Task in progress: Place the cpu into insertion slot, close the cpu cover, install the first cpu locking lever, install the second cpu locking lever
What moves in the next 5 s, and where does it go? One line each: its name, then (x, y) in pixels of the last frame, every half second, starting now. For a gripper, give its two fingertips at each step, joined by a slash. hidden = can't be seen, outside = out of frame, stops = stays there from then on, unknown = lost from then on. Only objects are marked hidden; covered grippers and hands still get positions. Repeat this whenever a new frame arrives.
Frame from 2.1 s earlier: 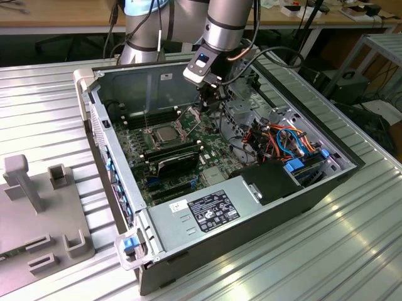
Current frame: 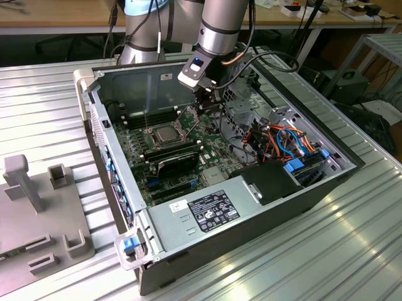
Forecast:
metal CPU socket cover: (187, 121) (186, 121) (185, 120) (183, 120) (182, 121) (181, 121) (176, 125) (167, 133) stops
gripper: (199, 112)/(199, 112) (198, 113)/(198, 113) (196, 113)/(196, 113) (193, 114)/(193, 114) (191, 114)/(191, 114) (188, 115)/(188, 115) (187, 115)/(186, 115) (184, 116)/(184, 116) (183, 116)/(183, 116) stops

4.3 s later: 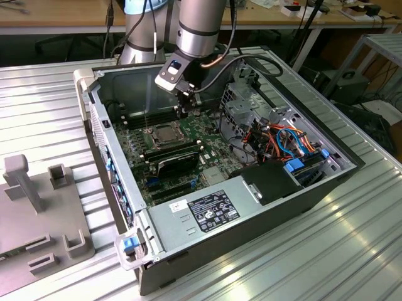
gripper: (183, 116)/(183, 116) (181, 117)/(181, 116) (178, 117)/(178, 117) (173, 118)/(173, 118) (169, 120)/(169, 119) (166, 122)/(166, 122) (165, 124)/(165, 124) (162, 126)/(162, 126) (160, 130)/(160, 129) stops

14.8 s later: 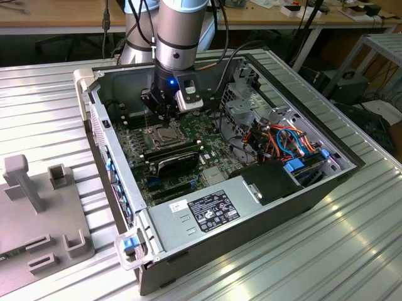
gripper: (166, 125)/(166, 125) (163, 126)/(163, 126) (163, 126)/(163, 126) (163, 124)/(163, 124) (163, 120)/(163, 120) (162, 120)/(162, 120) (159, 121)/(159, 121) (158, 121)/(158, 121) (152, 122)/(152, 122) (148, 121)/(148, 121) (144, 121)/(144, 121)

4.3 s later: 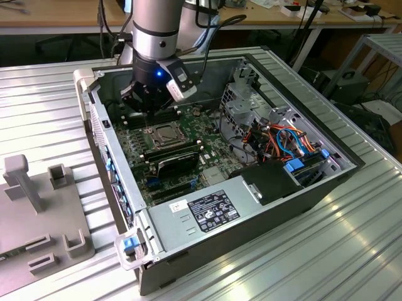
gripper: (149, 121)/(149, 121) (146, 121)/(145, 121) (143, 120)/(143, 120) (140, 118)/(140, 118) (138, 116)/(138, 116) (137, 114)/(137, 114) (137, 113)/(137, 113) (139, 113)/(139, 113) stops

